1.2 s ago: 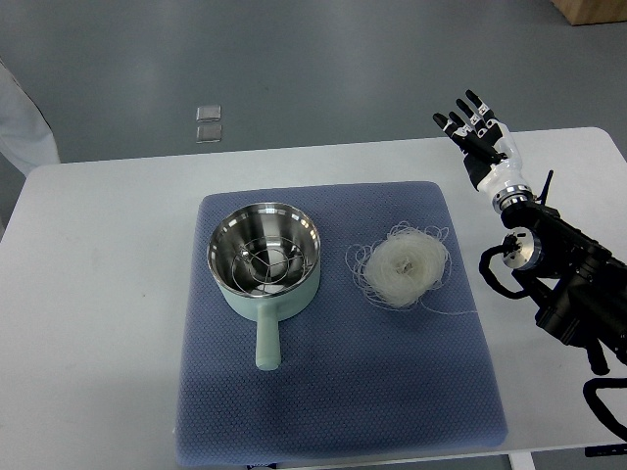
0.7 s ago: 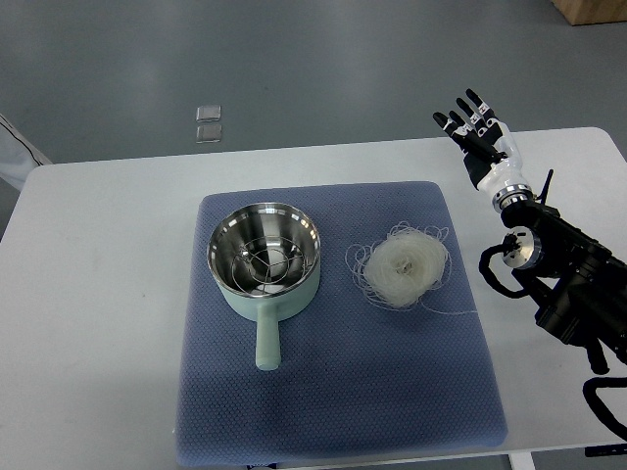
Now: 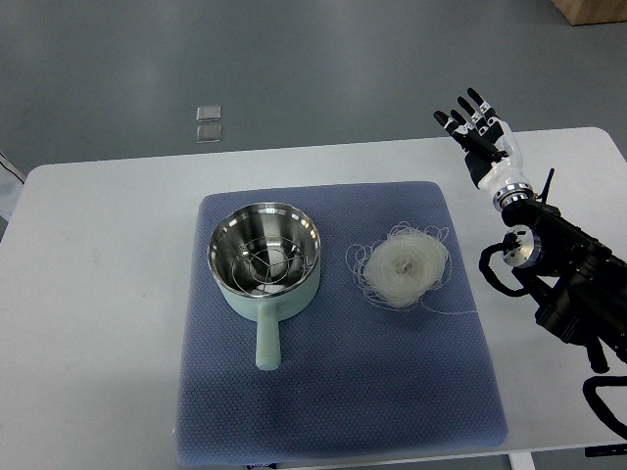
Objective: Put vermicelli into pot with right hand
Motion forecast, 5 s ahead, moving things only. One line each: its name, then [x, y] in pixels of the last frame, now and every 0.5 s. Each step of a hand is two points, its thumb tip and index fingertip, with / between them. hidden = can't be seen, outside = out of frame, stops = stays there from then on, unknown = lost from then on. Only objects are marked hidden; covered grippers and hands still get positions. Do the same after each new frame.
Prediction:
white vermicelli bundle: [404, 266] [404, 266] [404, 266] [404, 266] [404, 266] [404, 266] [404, 266] [403, 256] [403, 238] [403, 220] [305, 213]
right robot hand: [505, 154]/[470, 91] [505, 150]/[470, 87] [471, 148]/[451, 81] [430, 179]/[414, 111] [454, 234]/[395, 183] [440, 270]/[371, 233] [432, 286]/[364, 251] [429, 275]/[371, 242] [419, 254]/[375, 224] [409, 233]/[378, 207] [314, 225]/[275, 199]

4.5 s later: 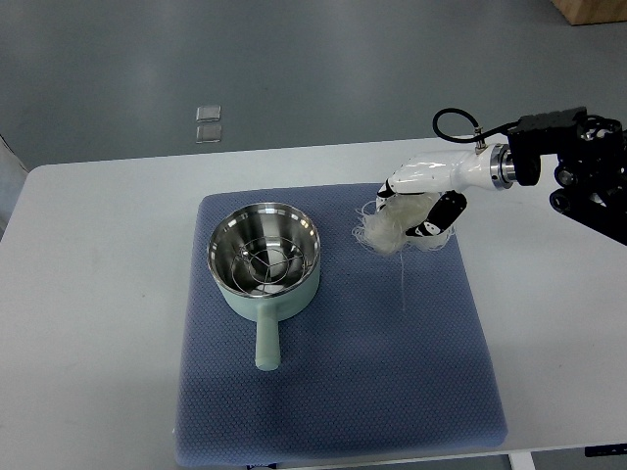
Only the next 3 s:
white vermicelli bundle: [403, 220] [303, 213] [247, 221] [253, 246] [254, 257] stops
right robot hand: [409, 233]/[378, 207] [313, 225]/[273, 199] [258, 231]/[216, 206] [265, 254]/[222, 230] [276, 252]/[207, 224] [297, 189]/[233, 152] [347, 62]/[360, 24]

